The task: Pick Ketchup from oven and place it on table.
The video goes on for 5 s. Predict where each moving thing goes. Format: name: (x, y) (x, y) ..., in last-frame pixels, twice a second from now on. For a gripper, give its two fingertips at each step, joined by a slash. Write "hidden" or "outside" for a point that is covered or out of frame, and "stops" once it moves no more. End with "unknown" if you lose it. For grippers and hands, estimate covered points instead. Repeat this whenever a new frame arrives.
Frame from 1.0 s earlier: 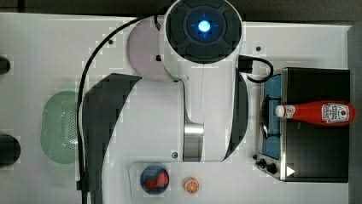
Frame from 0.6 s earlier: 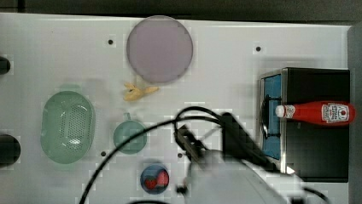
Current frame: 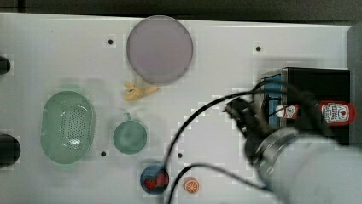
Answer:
red ketchup bottle: (318, 113) (318, 113) (318, 113) (318, 113) (321, 112) (324, 112) (324, 110) (312, 101) hidden hidden hidden
gripper: (254, 152)/(235, 114) (295, 151)/(286, 117) (337, 146)/(334, 114) (343, 134)/(344, 103) (326, 129)/(327, 101) (327, 129)/(328, 107) (341, 124)/(342, 103) (334, 116)/(330, 91) (254, 89)/(240, 66) (184, 97)/(168, 81) (188, 118)/(178, 102)

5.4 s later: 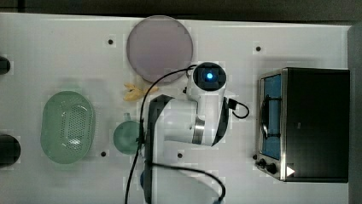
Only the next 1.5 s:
gripper: (203, 119)/(195, 104) (199, 137)/(189, 118) (193, 112)/(179, 90) (206, 92)/(186, 56)

